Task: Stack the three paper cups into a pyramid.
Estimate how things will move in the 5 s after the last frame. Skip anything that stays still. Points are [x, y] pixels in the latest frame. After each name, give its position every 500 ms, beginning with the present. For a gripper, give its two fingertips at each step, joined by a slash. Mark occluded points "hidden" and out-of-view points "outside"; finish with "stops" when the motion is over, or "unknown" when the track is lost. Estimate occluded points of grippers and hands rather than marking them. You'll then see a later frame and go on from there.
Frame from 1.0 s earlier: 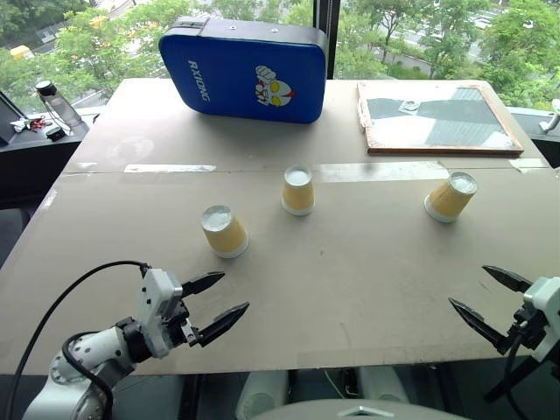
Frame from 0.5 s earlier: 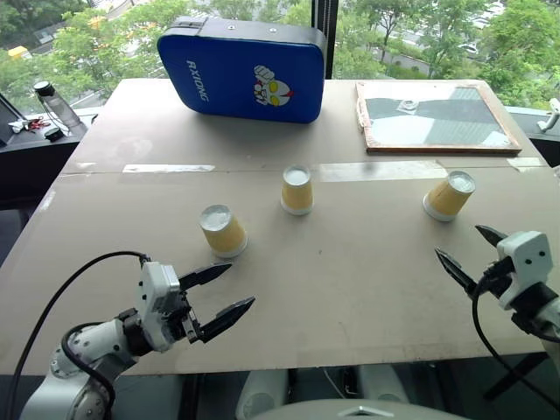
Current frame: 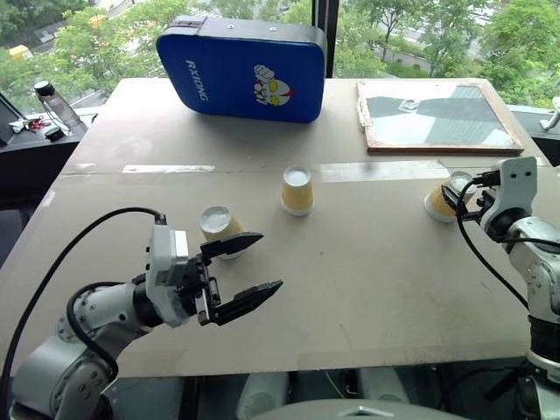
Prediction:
yellow paper cup: [450, 197] [452, 197] [406, 204] [358, 221] stops
yellow paper cup: [224, 232] [224, 232] [224, 232] [224, 232] [224, 232] [224, 232] [230, 231] [259, 227] [288, 223] [313, 223] [318, 224]
left gripper: [263, 235]/[283, 281] [264, 232]/[284, 276] [258, 245]/[275, 295] [243, 256]/[258, 307] [234, 248]/[253, 294] [215, 233]/[241, 266] [205, 214]/[236, 238] [242, 209]/[268, 232] [278, 204]/[300, 226] [310, 205]/[328, 224] [315, 205]/[333, 225]
right gripper: [474, 178]/[441, 185] [466, 178]/[444, 185] [418, 184]/[396, 198] [364, 198]/[345, 220] [361, 194]/[341, 221] [359, 185]/[338, 223] [361, 198]/[344, 248] [378, 211]/[359, 263] [396, 224]/[374, 278] [415, 236]/[388, 288] [425, 242]/[396, 292]

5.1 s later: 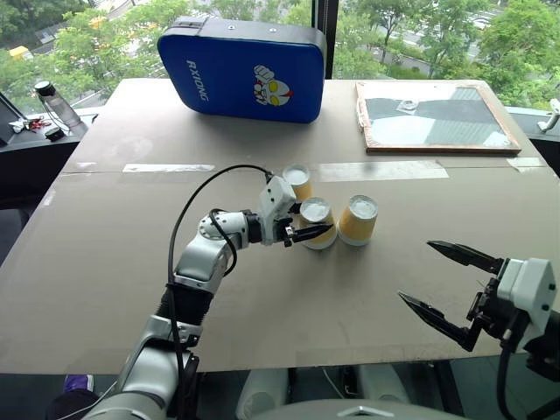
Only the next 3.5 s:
yellow paper cup: [297, 191] [297, 191] [298, 191] [299, 190] [300, 190] [314, 190] [332, 190] [349, 191]
left gripper: [315, 205]/[333, 225] [317, 199]/[337, 228] [310, 191]/[327, 216] [305, 182]/[319, 201] [299, 173]/[312, 185] [314, 171]/[325, 186] [333, 168]/[344, 189] [353, 166]/[362, 192]
right gripper: [427, 242]/[397, 292] [429, 245]/[400, 295] [431, 246]/[401, 296] [434, 248]/[403, 297] [437, 250]/[405, 297] [447, 241]/[416, 289] [461, 230]/[430, 276] [475, 219]/[444, 264]

